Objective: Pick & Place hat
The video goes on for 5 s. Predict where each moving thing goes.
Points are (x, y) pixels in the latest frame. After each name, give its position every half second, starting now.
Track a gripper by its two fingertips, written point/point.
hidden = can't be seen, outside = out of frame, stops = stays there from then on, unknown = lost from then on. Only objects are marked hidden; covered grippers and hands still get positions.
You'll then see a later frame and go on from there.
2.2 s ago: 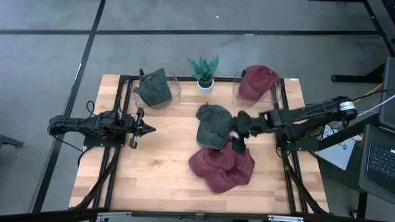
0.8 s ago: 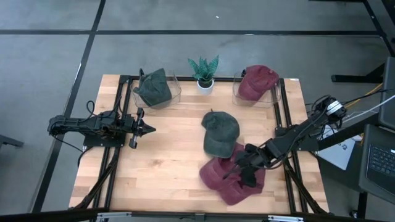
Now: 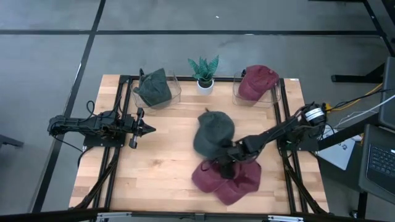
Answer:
dark green cap: (214, 134) (201, 134) (201, 134) (201, 134) (201, 134) (201, 134) (201, 134) (200, 134) stops
maroon cap: (238, 182) (232, 180) (232, 180) (232, 180) (232, 180) (232, 180) (232, 179) (233, 176) (234, 173) (236, 170) (237, 168)
maroon cap: (216, 170) (208, 168) (208, 168) (208, 168) (208, 168) (208, 168) (208, 168) (209, 167) (206, 165) (203, 163) (201, 162)
robot's right gripper: (217, 168)/(217, 158) (196, 157)/(196, 146) (226, 173)/(227, 164) (238, 174)/(240, 165) (237, 178)/(240, 168) (235, 174)/(238, 165) (237, 169)/(237, 168) (239, 161)/(239, 160) (233, 155)/(233, 154) (235, 158)/(235, 157) (243, 156)/(243, 154)

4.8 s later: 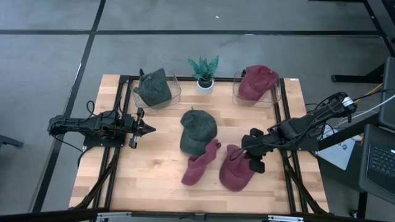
maroon cap: (238, 168) (237, 167) (237, 167) (237, 167) (237, 167) (236, 167) (236, 168) (233, 157) (237, 136) (243, 110) (249, 84)
robot's right gripper: (244, 156)/(244, 155) (243, 155)/(244, 153) (242, 158)/(243, 151) (243, 149)/(246, 140) (242, 158)/(244, 149) (241, 159)/(241, 154) (240, 157)/(240, 157) (235, 151)/(235, 150) (243, 133)/(243, 132) (248, 109)/(248, 109) (258, 80)/(258, 79)

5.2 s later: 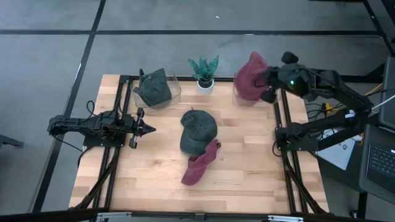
maroon cap: (252, 74) (260, 67) (259, 72) (257, 77) (254, 79) stops
robot's right gripper: (263, 71)/(264, 71) (276, 61)/(276, 60) (270, 66)/(270, 66) (263, 72)/(263, 72) (262, 74)/(262, 74) (258, 79)/(259, 79) (259, 77)/(259, 77) (259, 77)/(259, 77) (258, 79)/(259, 78) (258, 76)/(262, 72) (260, 68)/(268, 62)

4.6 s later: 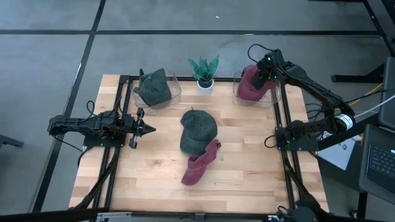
robot's right gripper: (259, 75)/(264, 71) (261, 66)/(270, 60) (264, 71)/(265, 70) (264, 71)/(264, 71) (261, 75)/(261, 75) (257, 77)/(257, 77) (255, 76)/(256, 76) (239, 94)/(239, 94) (228, 120)/(228, 120) (225, 135)/(225, 135) (219, 143)/(219, 143)

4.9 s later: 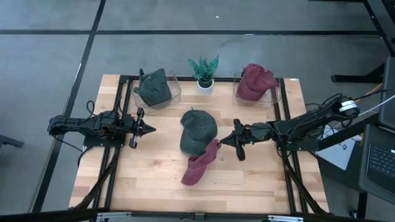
dark green cap: (198, 132) (198, 133) (197, 135) (198, 139) (198, 140) (198, 140) (198, 140) (198, 140) (198, 140) (199, 140) (202, 143)
maroon cap: (201, 162) (199, 164) (197, 166) (200, 173) (201, 174) (201, 174) (201, 174) (200, 174) (199, 174) (200, 174) (212, 172)
robot's right gripper: (220, 142)/(220, 141) (211, 145)/(211, 145) (211, 152)/(211, 150) (220, 170)/(220, 167) (222, 184)/(221, 182) (207, 177)/(206, 174) (208, 173)/(207, 168) (208, 169)/(208, 159) (209, 168)/(209, 161) (209, 164)/(209, 163) (214, 164)/(214, 164)

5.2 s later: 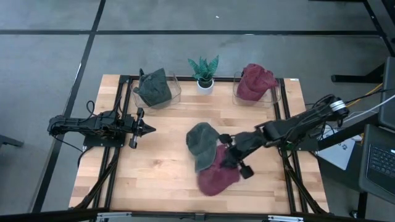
dark green cap: (203, 146) (182, 163) (172, 171) stops
maroon cap: (218, 171) (212, 168) (208, 155) (204, 158) (205, 155) (205, 152) (205, 152) (204, 153) (203, 154) stops
robot's right gripper: (220, 166)/(220, 165) (218, 161)/(218, 161) (210, 149)/(210, 149) (215, 144)/(215, 144) (214, 133)/(214, 132) (219, 131)/(220, 125) (215, 137)/(218, 128) (209, 142)/(212, 133) (209, 142)/(211, 135) (210, 141)/(210, 140) (214, 144)/(214, 143)

